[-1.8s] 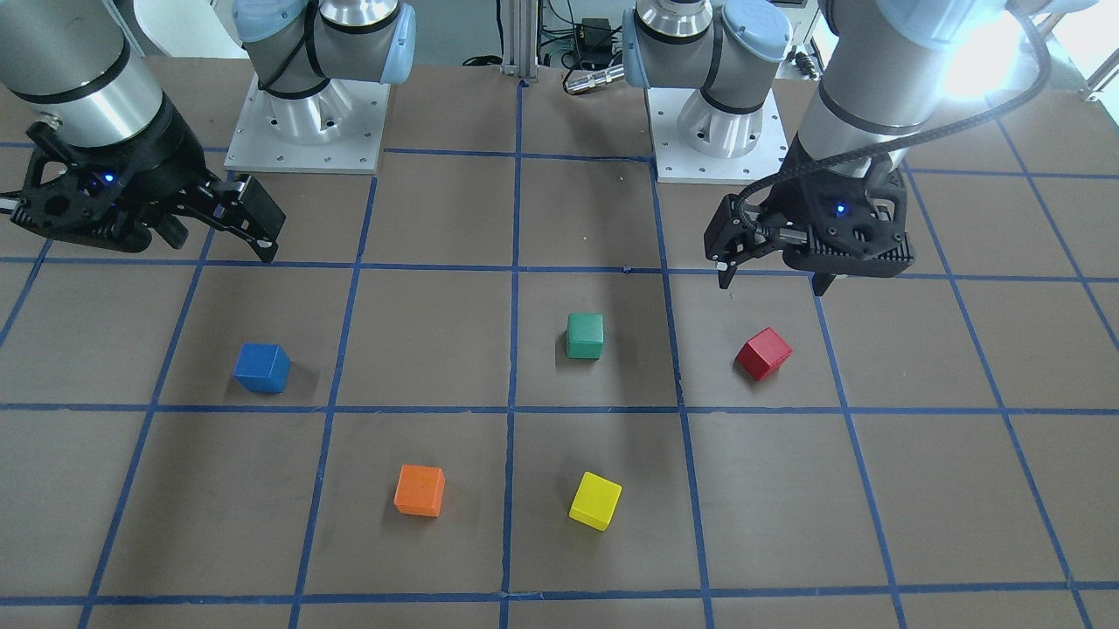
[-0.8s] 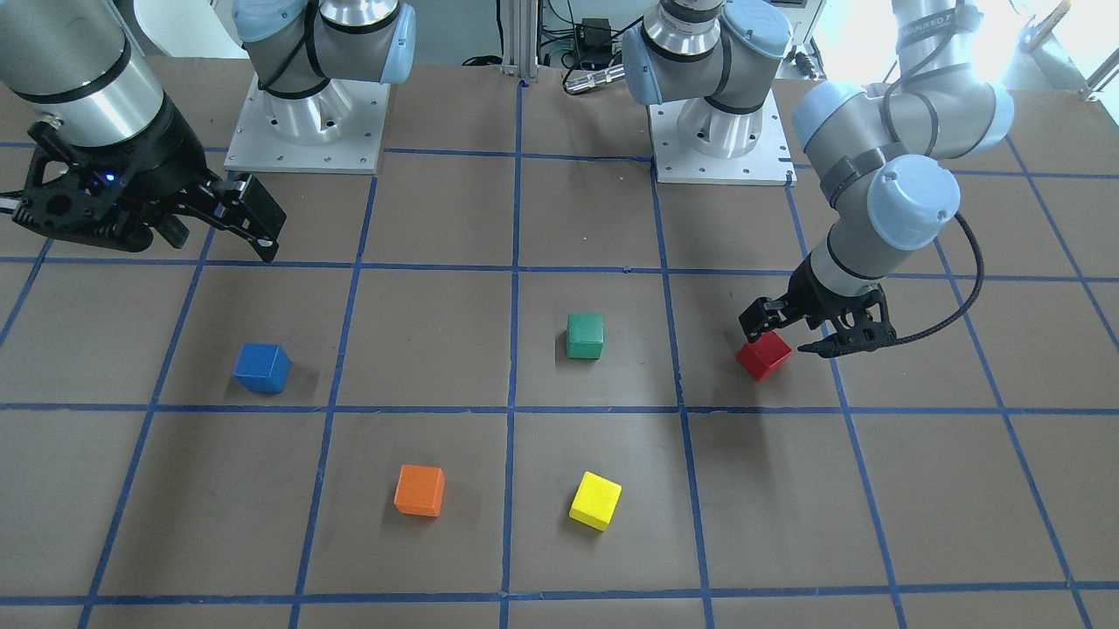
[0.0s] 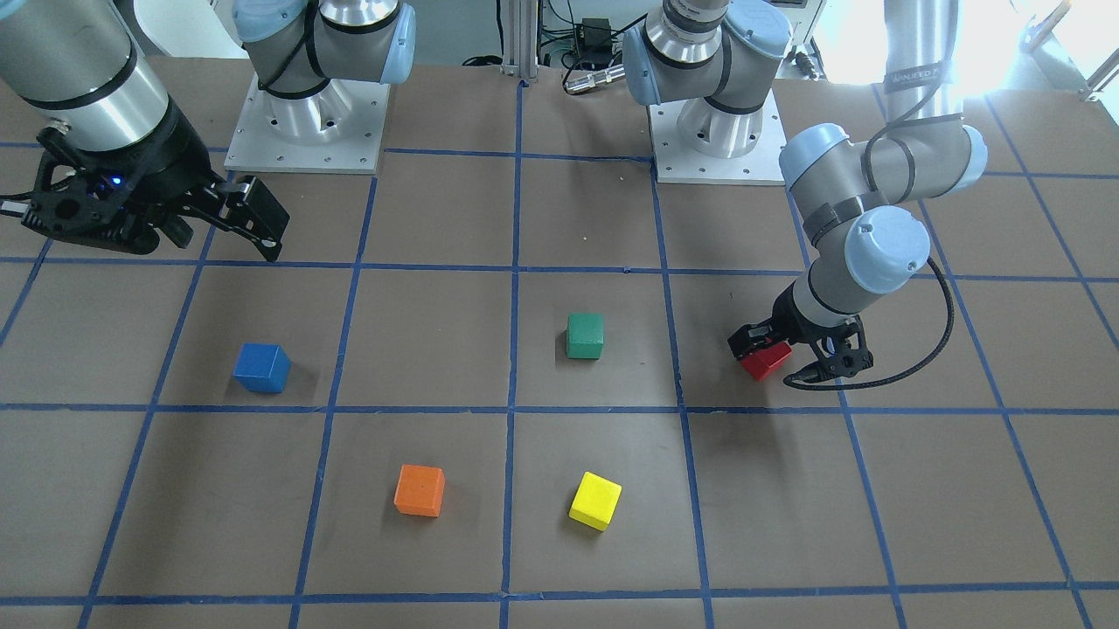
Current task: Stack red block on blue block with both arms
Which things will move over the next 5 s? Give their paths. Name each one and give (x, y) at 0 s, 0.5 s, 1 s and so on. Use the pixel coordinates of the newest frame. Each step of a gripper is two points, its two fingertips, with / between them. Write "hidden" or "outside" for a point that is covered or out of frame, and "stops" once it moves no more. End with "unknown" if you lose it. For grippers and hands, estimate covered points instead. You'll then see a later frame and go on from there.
red block: (762, 356) (723, 373) (677, 387) (578, 374) (497, 365) (490, 372) stops
robot's left gripper: (784, 340)/(736, 354) (782, 355)/(751, 363) (696, 376)/(657, 379) (555, 363)/(516, 362) (515, 358)/(478, 357) (515, 361)/(466, 359) (571, 343)/(500, 345) (703, 315)/(629, 324) (777, 270)/(702, 277) (783, 256)/(710, 261) (788, 256)/(715, 260)
robot's right gripper: (274, 255)/(192, 242) (275, 254)/(193, 241) (274, 254)/(192, 241) (274, 254)/(193, 241) (274, 254)/(193, 241) (274, 254)/(192, 241) (285, 254)/(205, 240) (393, 283)/(318, 272) (489, 332)/(424, 322) (527, 361)/(466, 351) (519, 370)/(463, 361)

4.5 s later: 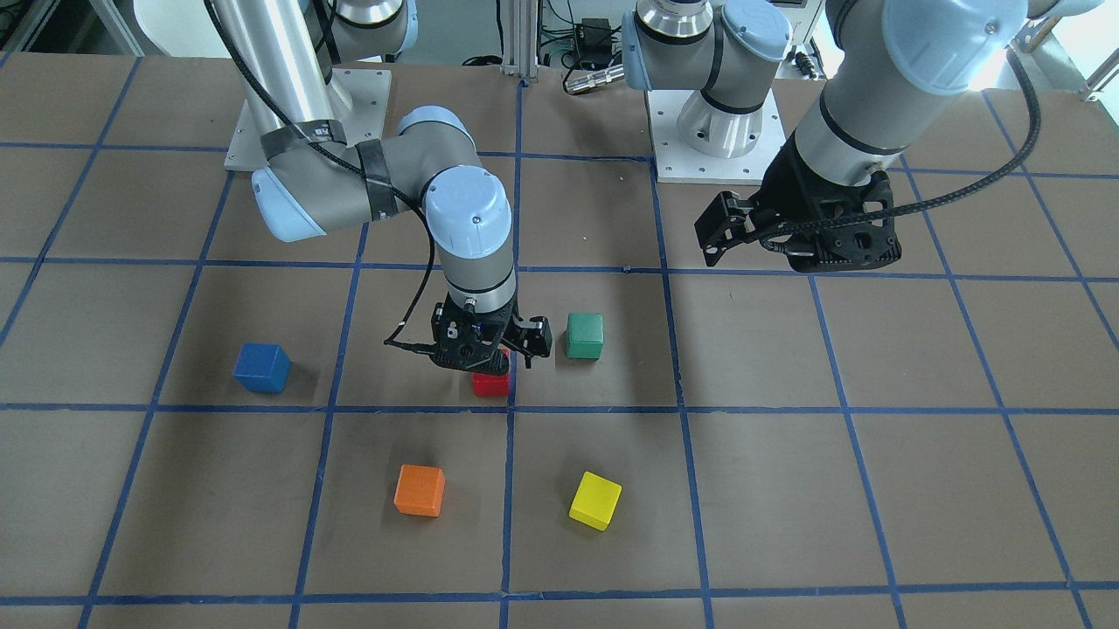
red block: (490, 372) (483, 374) (466, 372) (349, 337) (307, 345) (265, 352) (224, 360) (229, 358) (235, 356) (240, 353) (245, 351)
robot's right gripper: (527, 360)/(466, 351) (520, 370)/(463, 360) (493, 370)/(457, 364) (373, 337)/(334, 325) (283, 319)/(243, 308) (274, 336)/(232, 330) (250, 358)/(208, 355) (250, 361)/(210, 357) (257, 352)/(217, 348) (262, 348)/(223, 345) (267, 348)/(225, 344)

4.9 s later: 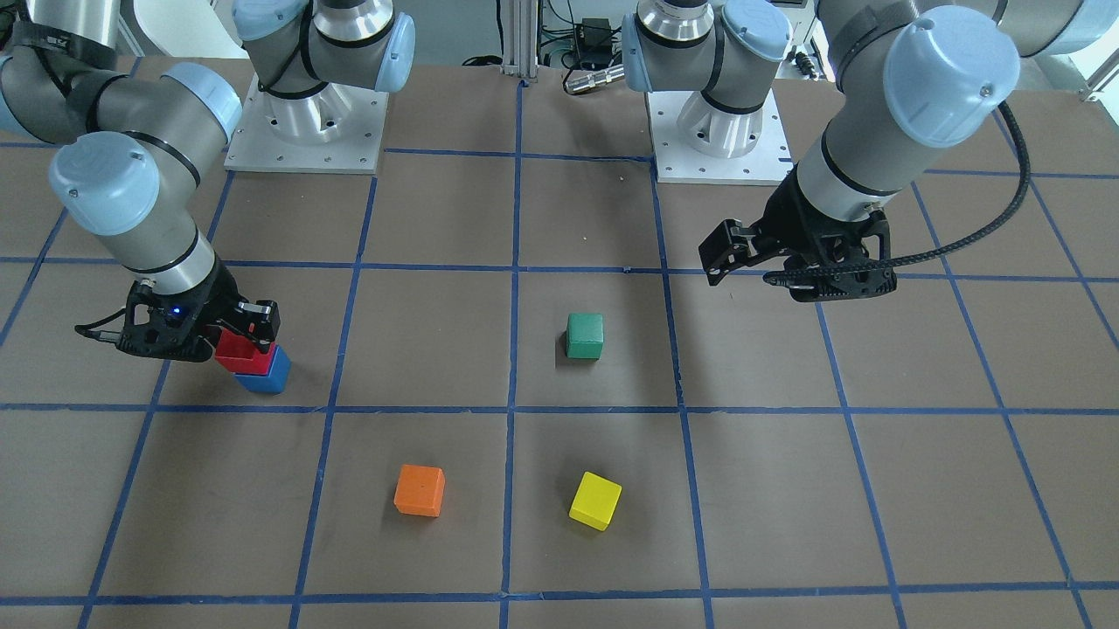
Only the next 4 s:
robot's left gripper: (782, 273)/(712, 279) (782, 273)/(712, 278) (784, 272)/(713, 278) (789, 265)/(717, 270) (789, 258)/(717, 263) (816, 254)/(741, 263) (828, 255)/(752, 266) (788, 257)/(708, 262) (758, 251)/(676, 252)
robot's right gripper: (265, 348)/(225, 344) (273, 348)/(206, 342) (251, 356)/(173, 351) (292, 305)/(206, 295) (303, 272)/(215, 259) stops

